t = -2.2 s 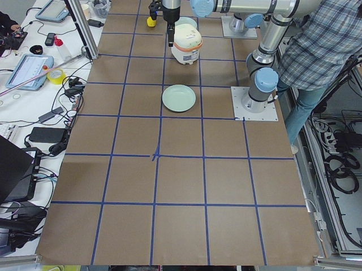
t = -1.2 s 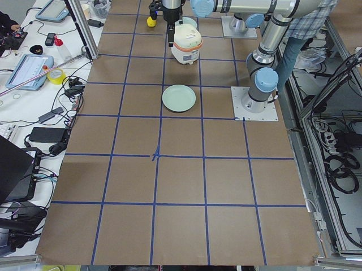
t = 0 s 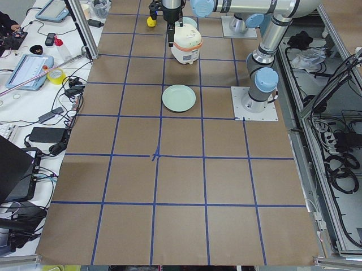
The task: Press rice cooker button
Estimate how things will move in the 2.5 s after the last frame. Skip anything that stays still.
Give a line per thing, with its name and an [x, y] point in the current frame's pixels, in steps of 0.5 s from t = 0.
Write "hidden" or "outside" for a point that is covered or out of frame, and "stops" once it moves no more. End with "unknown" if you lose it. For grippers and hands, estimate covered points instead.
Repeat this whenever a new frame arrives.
white rice cooker lid: [187, 35] [190, 32] [192, 30] stops

